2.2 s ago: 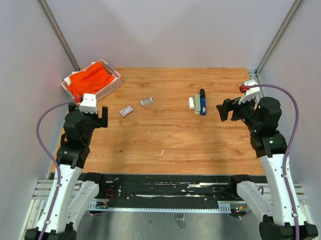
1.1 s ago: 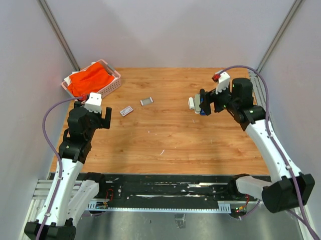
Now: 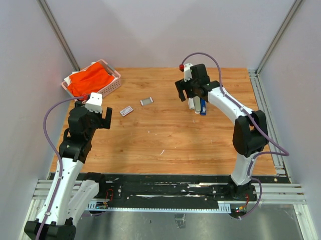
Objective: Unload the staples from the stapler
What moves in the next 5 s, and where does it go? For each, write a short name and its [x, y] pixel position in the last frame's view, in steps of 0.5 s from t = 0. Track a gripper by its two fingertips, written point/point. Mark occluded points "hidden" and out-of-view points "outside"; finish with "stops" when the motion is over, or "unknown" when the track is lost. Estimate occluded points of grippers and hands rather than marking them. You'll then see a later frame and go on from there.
small white stapler: [191, 103] [191, 103] [191, 103] [191, 103] [191, 103] [191, 103] [191, 103] [191, 103] [190, 103] [189, 104] [180, 107]
robot's right gripper: [180, 96]/[192, 91] [178, 96]/[191, 91] [180, 99]/[192, 95] [180, 102]/[192, 98] [181, 102]/[194, 98] [181, 101]/[193, 98] [182, 102]/[195, 98] [182, 104]/[194, 100] [185, 103]/[192, 101] [188, 103]/[191, 102] [177, 105]/[180, 103]

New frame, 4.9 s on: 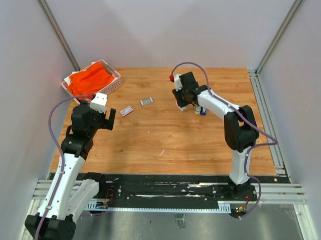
small white stapler: [182, 106] [168, 116] [167, 123] [167, 131] [167, 133] [167, 133] [165, 132] stops
robot's left gripper: [93, 110]/[112, 116] [111, 111]/[126, 122] [136, 118]/[145, 133] [155, 118]/[160, 135] [162, 124]/[165, 139] [163, 127]/[165, 138] [163, 131]/[164, 136] [162, 131]/[163, 136] stops
robot's right gripper: [179, 105]/[182, 103] [167, 116]/[168, 113] [165, 123]/[166, 120] [168, 133]/[168, 130] [167, 135]/[166, 131] [166, 135]/[165, 131] [166, 134]/[166, 130] [165, 133]/[165, 124] [162, 136]/[163, 126] [161, 134]/[162, 130] [162, 133]/[162, 131]

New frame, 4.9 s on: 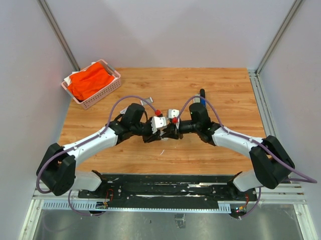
small white stapler: [164, 134] [164, 129] [164, 127] [163, 129] [162, 128] [161, 127] [161, 125] [161, 124] [163, 123] stops
robot's left gripper: [160, 133]/[161, 138] [160, 125]/[162, 131] [160, 124]/[161, 129] [159, 126]/[160, 132] [159, 127]/[160, 132] [158, 126]/[160, 131] [157, 124]/[159, 129] [157, 122]/[159, 127] stops
robot's right gripper: [162, 135]/[162, 132] [166, 126]/[167, 123] [167, 124]/[167, 121] [162, 127]/[162, 124] [161, 128]/[161, 125] [159, 130]/[160, 123] [159, 127]/[161, 120] [162, 122]/[166, 115] [166, 118]/[171, 112] [169, 116]/[173, 110] [167, 121]/[170, 113]

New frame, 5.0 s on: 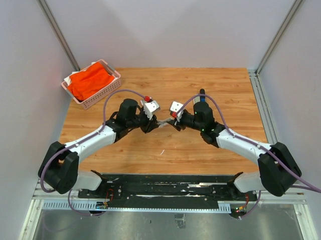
small white stapler: [165, 122] [165, 127] [166, 130] [164, 129] hidden hidden hidden hidden [162, 126] [165, 132] [166, 133]
robot's left gripper: [156, 121]/[159, 125] [157, 126]/[160, 128] [160, 127]/[163, 129] [159, 126]/[162, 127] [160, 126]/[162, 127] [160, 125]/[162, 126] [159, 125]/[162, 126] [149, 118]/[156, 120] [135, 107]/[144, 112] [132, 110]/[141, 116] [132, 112]/[141, 119]
robot's right gripper: [167, 121]/[170, 113] [170, 131]/[170, 122] [169, 134]/[169, 126] [166, 135]/[166, 127] [163, 132]/[164, 124] [163, 129]/[164, 124] [164, 129]/[165, 124] [162, 132]/[162, 127] [161, 130]/[162, 126] [162, 135]/[163, 132] [163, 136]/[164, 134]

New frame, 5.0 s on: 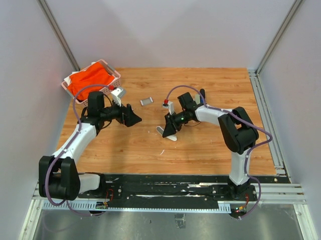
small white stapler: [167, 134] [168, 135] [166, 125] [174, 109] hidden hidden [164, 83] [164, 83] [164, 83] hidden hidden
robot's left gripper: [132, 112]/[141, 119] [132, 112]/[142, 119] [132, 112]/[142, 119] [118, 104]/[131, 110] [100, 109]/[117, 115] [97, 114]/[114, 119] stops
robot's right gripper: [163, 136]/[165, 134] [164, 137]/[166, 136] [163, 128]/[164, 126] [171, 113]/[173, 110] [170, 95]/[171, 90] [165, 87]/[164, 82] [163, 88]/[162, 82] [164, 88]/[161, 83] [165, 90]/[163, 83] [165, 90]/[164, 81] [163, 82]/[164, 70]

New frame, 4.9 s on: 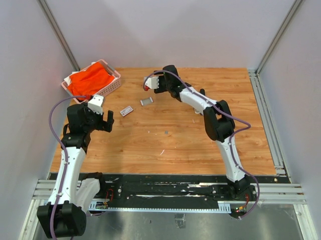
robot's right gripper: [164, 83]/[164, 72] [162, 83]/[167, 72] [164, 88]/[170, 77] [161, 89]/[165, 78] [162, 87]/[165, 76] [166, 83]/[169, 73] [167, 85]/[171, 73] [180, 82]/[190, 72] [195, 95]/[206, 91] [192, 99]/[202, 96] [190, 101]/[200, 98]

